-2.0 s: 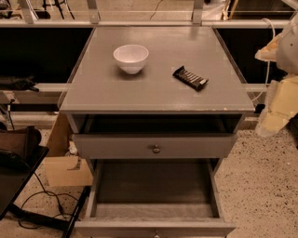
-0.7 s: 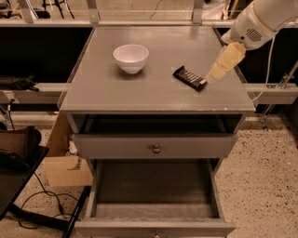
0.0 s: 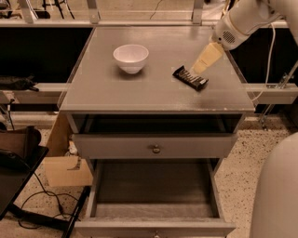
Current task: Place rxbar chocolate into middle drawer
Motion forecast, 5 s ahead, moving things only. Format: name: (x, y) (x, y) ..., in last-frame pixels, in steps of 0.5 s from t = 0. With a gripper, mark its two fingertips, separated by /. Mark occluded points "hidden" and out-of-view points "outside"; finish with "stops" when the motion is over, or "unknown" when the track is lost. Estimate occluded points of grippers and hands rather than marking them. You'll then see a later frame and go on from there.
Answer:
black rxbar chocolate bar: (190, 78) (190, 78) (190, 78) (190, 78) (190, 79) (190, 79) (190, 79) (196, 77) (210, 73) (232, 90) (253, 108)
robot gripper with yellow fingers: (193, 73)/(210, 40) (189, 83)/(205, 51) (184, 93)/(200, 62) (184, 90)/(197, 66) (184, 86)/(194, 70) (184, 83)/(192, 73) (184, 83)/(191, 73) (191, 80)/(196, 71) (209, 71)/(208, 66) (228, 87)/(227, 82) (248, 104)/(247, 98)

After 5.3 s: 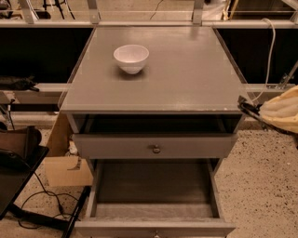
black rxbar chocolate bar: (267, 119) (253, 127) (238, 135) (226, 141) (219, 154) (213, 183) (201, 193) (188, 194) (183, 194) (183, 194) (178, 205)
robot gripper with yellow fingers: (261, 115)/(260, 109) (249, 124)/(248, 118) (236, 132)/(236, 127) (226, 138)/(225, 134) (219, 152)/(219, 148) (213, 181)/(213, 177) (201, 192)/(201, 188) (188, 193)/(187, 189) (182, 193)/(181, 190) (182, 193)/(181, 188) (180, 197)/(182, 184)

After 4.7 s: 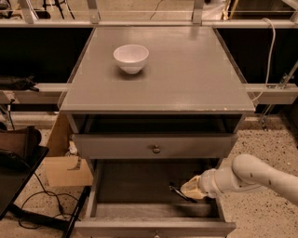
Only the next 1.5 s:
black rxbar chocolate bar: (183, 193) (178, 205) stops
robot gripper with yellow fingers: (182, 192)/(181, 188) (181, 201)/(184, 180) (184, 213)/(188, 171) (193, 232)/(191, 175)

